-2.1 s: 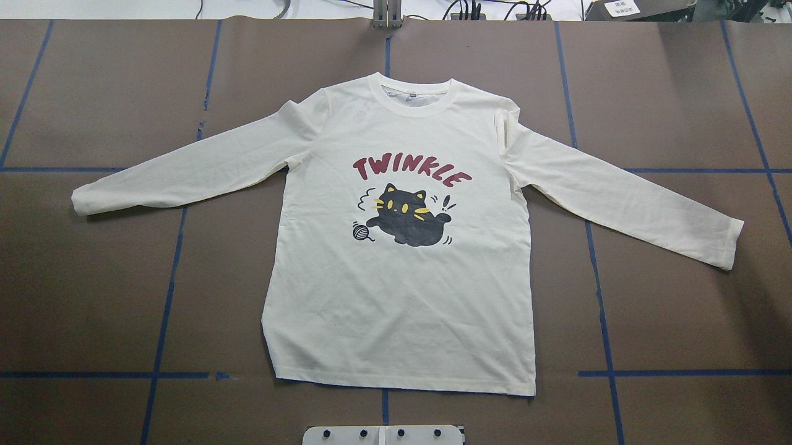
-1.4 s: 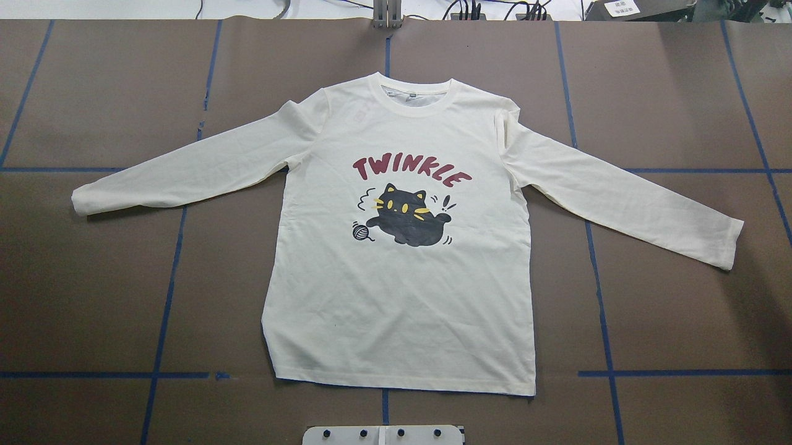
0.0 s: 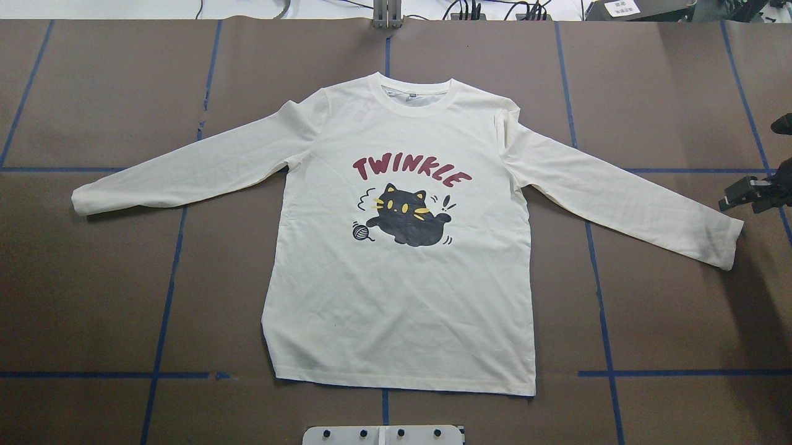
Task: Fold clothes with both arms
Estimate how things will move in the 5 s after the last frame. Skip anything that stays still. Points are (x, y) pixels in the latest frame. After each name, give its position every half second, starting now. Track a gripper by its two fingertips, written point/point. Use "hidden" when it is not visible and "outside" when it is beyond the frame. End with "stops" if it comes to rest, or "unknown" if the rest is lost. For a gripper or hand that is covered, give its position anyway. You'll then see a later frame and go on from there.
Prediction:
white long-sleeve shirt: (406, 230) (406, 230) (406, 230) (405, 230) (400, 229) (388, 229) (377, 230) stops
robot's left gripper: outside outside outside outside outside outside outside outside outside outside (8, 161)/(47, 162)
robot's right gripper: (720, 209)/(752, 211) (721, 216)/(749, 218) (728, 223)/(745, 224) (730, 219)/(730, 219) (666, 178)/(666, 178) (492, 140)/(493, 140) (328, 158)/(328, 158) (280, 170)/(280, 170) (276, 156)/(279, 157) (239, 124)/(271, 141) (308, 96)/(353, 124)

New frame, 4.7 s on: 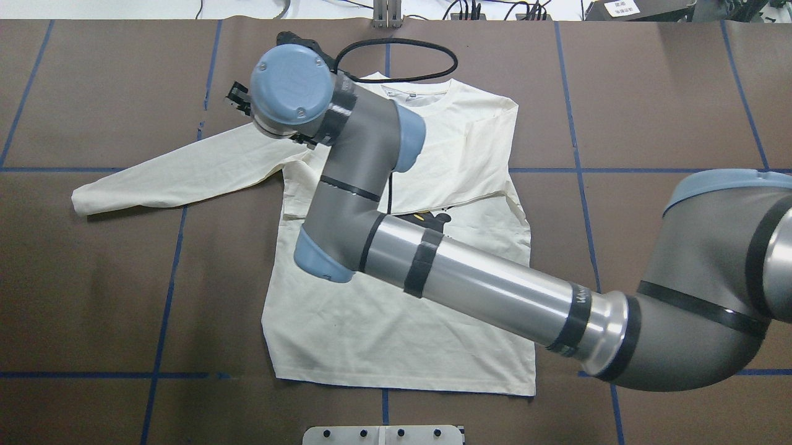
white long-sleeve shirt: (375, 230) (375, 230) (375, 230) (375, 230) (376, 230) (384, 231) (391, 233) (398, 236) (404, 238) stops
robot's left gripper: outside (35, 165)/(72, 165) (62, 181)/(92, 181) (79, 190)/(97, 190) (103, 181)/(104, 181) (153, 152)/(154, 151) (305, 124)/(305, 124) (462, 137)/(463, 137) (518, 182)/(519, 181) (506, 169)/(531, 161) (380, 156)/(404, 149)
robot's right gripper: (251, 111)/(293, 135) (361, 98)/(405, 126) (396, 108)/(439, 135) (397, 110)/(440, 138) (396, 114)/(439, 141) (438, 108)/(480, 133) (522, 120)/(565, 137) (606, 131)/(647, 145) (649, 136)/(690, 149) (634, 141)/(675, 155) (545, 205)/(585, 225)

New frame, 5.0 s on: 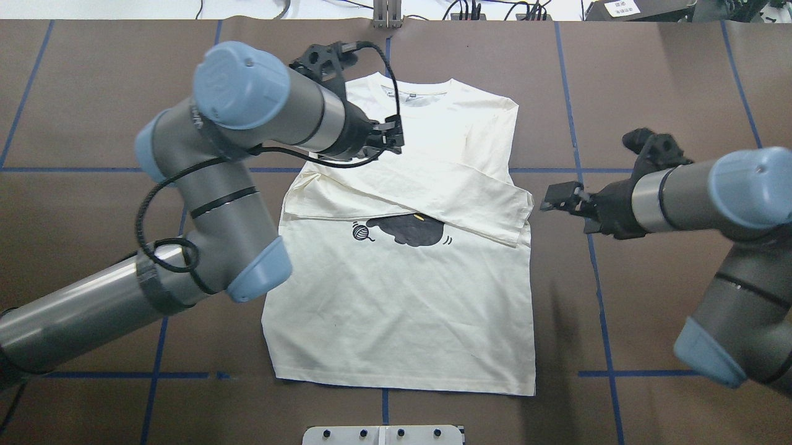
white long-sleeve shirt: (405, 239) (405, 239) (405, 239) (405, 239) (405, 239) (405, 239) (416, 243) (421, 246) (421, 246) (420, 242) (420, 237)
robot's left gripper: (381, 156)/(405, 149) (309, 160)/(330, 155) (304, 161)/(328, 156) (303, 163)/(328, 157) (302, 164)/(327, 158) (277, 177)/(305, 170) (250, 252)/(278, 243) (260, 312)/(288, 302) (281, 369)/(307, 362) (297, 383)/(317, 378) (305, 376)/(305, 376)
robot's right gripper: (546, 205)/(586, 224) (487, 314)/(524, 334) (498, 360)/(532, 377) (513, 375)/(547, 391) (522, 383)/(542, 392) (531, 390)/(533, 390) (559, 386)/(561, 387) stops

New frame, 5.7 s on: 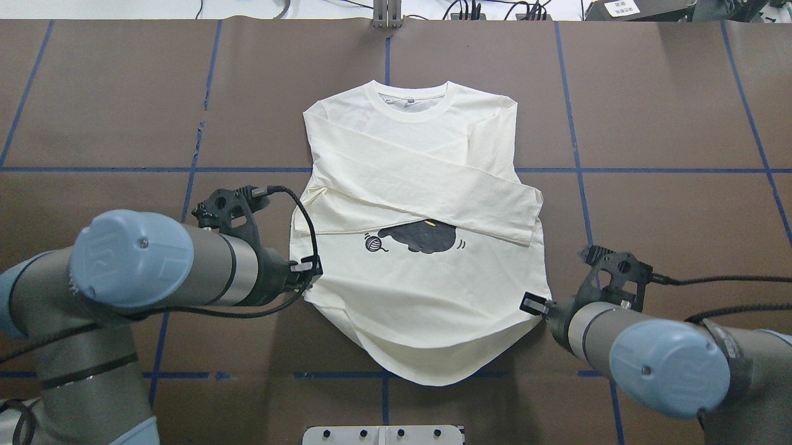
white long-sleeve shirt: (420, 229) (417, 204) (414, 179) (412, 159) (411, 156) (411, 156) (411, 156) (411, 156) (411, 156) (410, 157) (417, 172)
robot's left gripper: (307, 282)/(307, 282) (316, 182)/(316, 182) (308, 128)/(308, 128) (300, 113)/(300, 113) (299, 110)/(301, 109) (288, 101)/(302, 97) (271, 94)/(288, 89) stops
robot's right gripper: (542, 305)/(543, 306) (536, 181)/(537, 181) (533, 114)/(534, 114) (527, 100)/(528, 101) (524, 100)/(525, 100) (505, 101)/(520, 106) (504, 147)/(535, 160) (509, 181)/(537, 196) (519, 194)/(543, 208) (527, 208)/(530, 210) (529, 219)/(530, 219)

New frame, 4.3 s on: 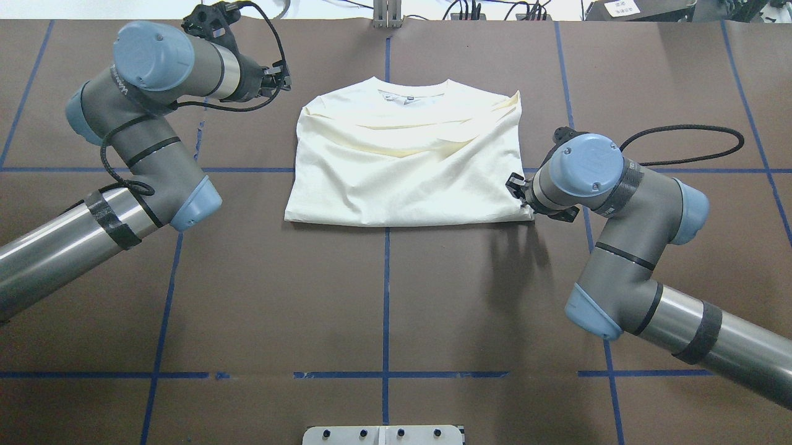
white long-sleeve shirt: (411, 156) (408, 158) (438, 201) (466, 271) (473, 302) (473, 302) (473, 302) (473, 302) (471, 298) (431, 260) (415, 239)
robot's left gripper: (271, 93)/(288, 87) (272, 92)/(290, 86) (276, 89)/(293, 83) (288, 97)/(306, 90) (303, 170)/(321, 160) (318, 235)/(341, 221) (324, 239)/(346, 226) (330, 236)/(345, 227) (334, 224)/(334, 224) (312, 171)/(313, 170) (326, 93)/(327, 92)
robot's right gripper: (522, 202)/(537, 211) (527, 214)/(527, 215) (543, 250)/(543, 250) (524, 402)/(526, 403) (505, 372)/(541, 390) (516, 259)/(562, 286) (524, 238)/(569, 265) (525, 238)/(570, 264) (523, 238)/(568, 264) (523, 237)/(568, 264) (519, 231)/(564, 258)

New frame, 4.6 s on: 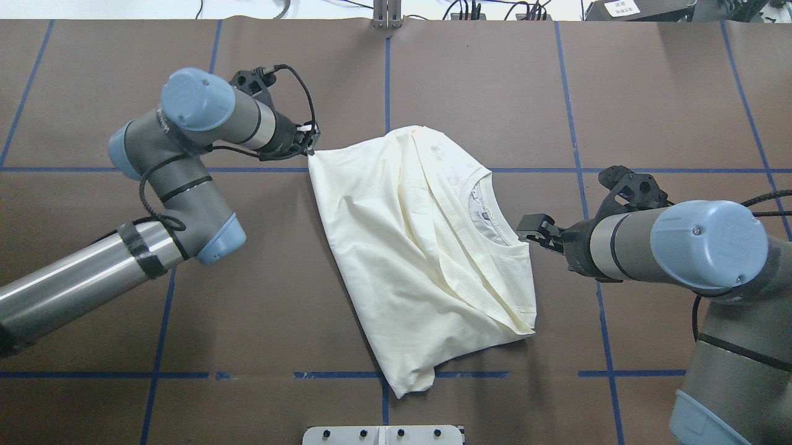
white long-sleeve shirt: (424, 253) (413, 236) (402, 220) (394, 206) (394, 206) (394, 206) (394, 206) (396, 206) (411, 218) stops
robot's left gripper: (311, 156)/(312, 155) (330, 85)/(331, 85) (334, 88)/(349, 80) (304, 113)/(321, 104) (298, 115)/(315, 106) (297, 116)/(313, 107) (296, 116)/(313, 107) (297, 117)/(313, 108) (297, 117)/(313, 108) (297, 115)/(314, 106) (291, 118)/(307, 109)
robot's right gripper: (523, 237)/(568, 263) (518, 230)/(562, 257) (482, 217)/(525, 243) (436, 213)/(480, 234) (429, 250)/(462, 255) (438, 279)/(458, 278) (455, 286)/(456, 286) (474, 284)/(474, 284) (501, 291)/(503, 291) (474, 291)/(505, 288) (458, 290)/(492, 287)

